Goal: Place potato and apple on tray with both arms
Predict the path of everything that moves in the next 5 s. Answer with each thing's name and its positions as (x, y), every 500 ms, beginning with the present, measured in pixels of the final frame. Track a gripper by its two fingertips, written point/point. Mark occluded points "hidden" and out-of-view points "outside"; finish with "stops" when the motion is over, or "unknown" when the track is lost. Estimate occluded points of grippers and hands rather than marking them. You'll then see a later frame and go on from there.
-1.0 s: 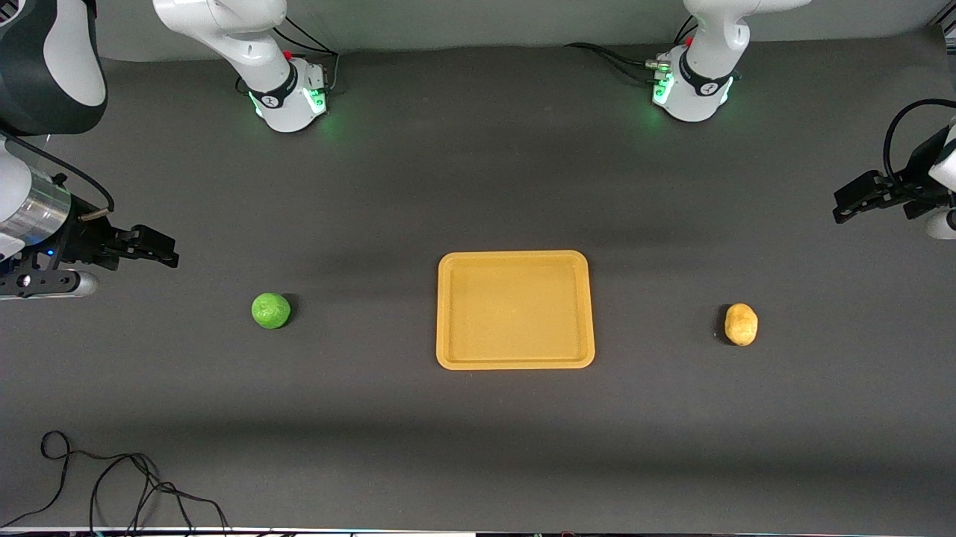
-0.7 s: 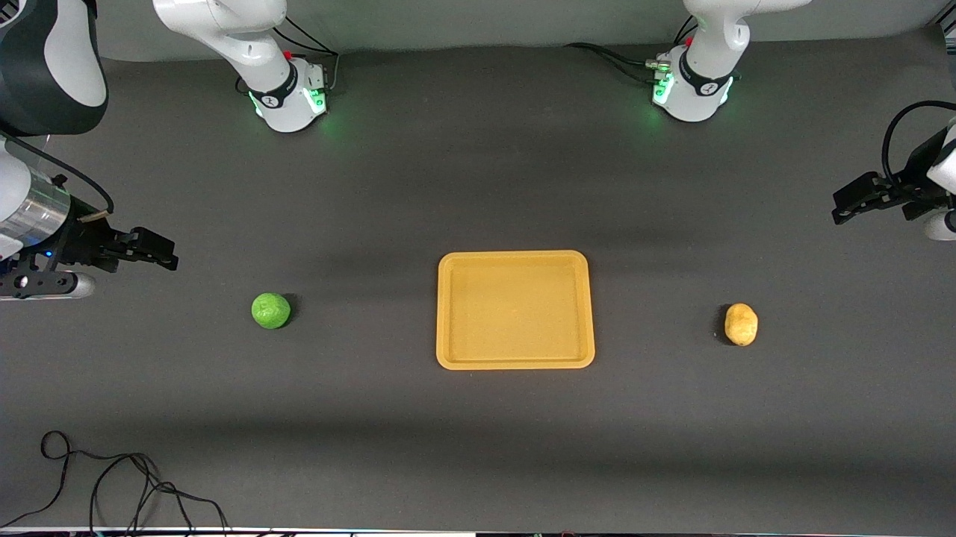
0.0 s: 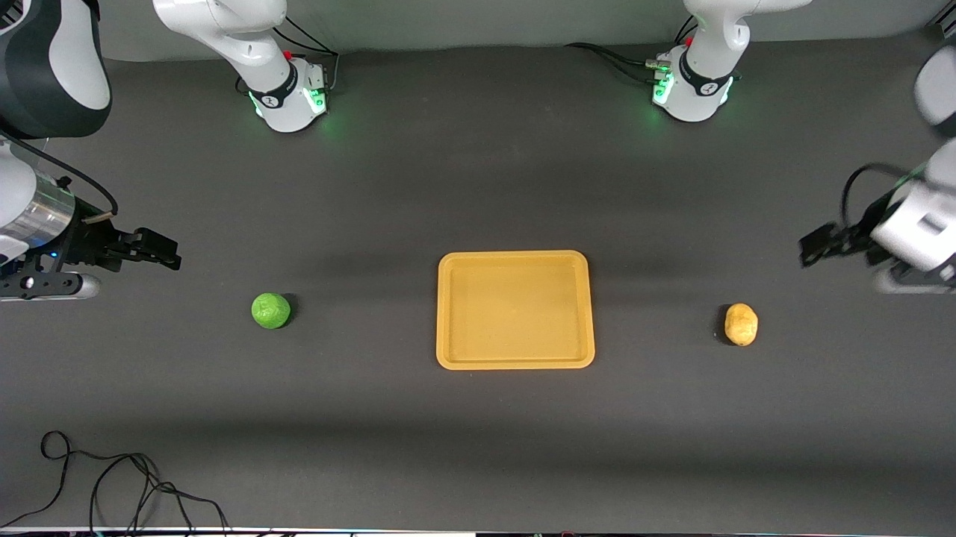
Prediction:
green apple: (270, 310) (270, 310) (270, 310) (270, 310) (270, 310) (286, 309) (316, 306) (347, 303) (387, 298) (448, 299) (490, 305)
yellow potato: (741, 324) (741, 324) (741, 324) (740, 322) (727, 313) (688, 305) (637, 304) (586, 303) (562, 303) stops
robot's left gripper: (806, 261)/(867, 260) (750, 321)/(800, 323) (722, 339)/(766, 343) (718, 330)/(760, 335) (716, 331)/(744, 333) (641, 313)/(671, 311) (571, 315)/(597, 311) (562, 310)/(590, 306) (589, 320)/(634, 312) (748, 285)/(806, 279) (829, 270)/(889, 265)
robot's right gripper: (123, 266)/(177, 265) (162, 288)/(212, 285) (219, 308)/(261, 308) (244, 310)/(282, 312) (265, 314)/(295, 317) (245, 303)/(277, 304) (294, 298)/(328, 302) (346, 302)/(378, 309) (365, 297)/(397, 306) (440, 295)/(469, 306) (480, 304)/(506, 316)

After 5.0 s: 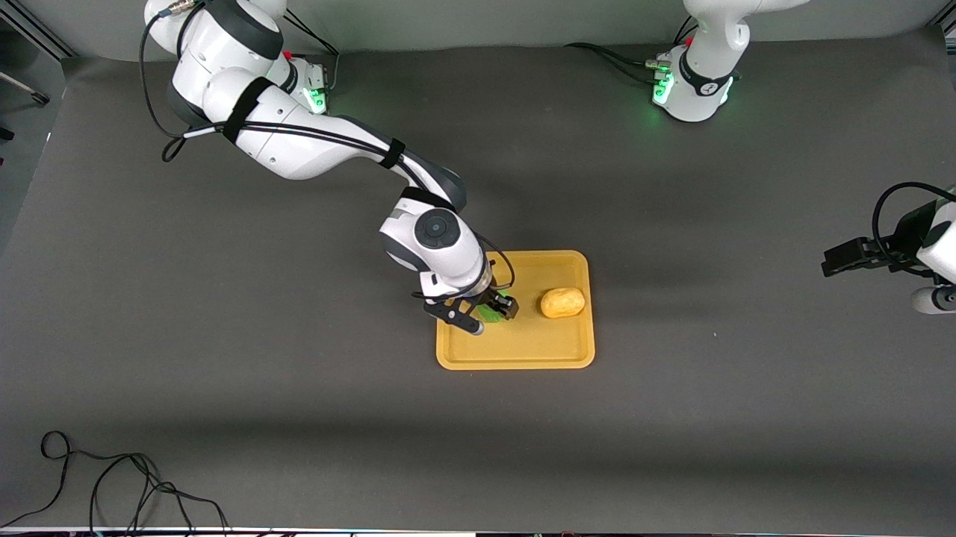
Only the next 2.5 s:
robot's left gripper: (828, 270)/(888, 266) (848, 243)/(916, 240) (833, 244)/(897, 241) (832, 244)/(896, 241) (826, 243)/(889, 241) (821, 245)/(883, 243)
robot's right gripper: (480, 304)/(507, 316) (473, 306)/(507, 320) (414, 297)/(456, 312) (263, 316)/(312, 318) (139, 279)/(194, 279) (134, 260)/(187, 261)

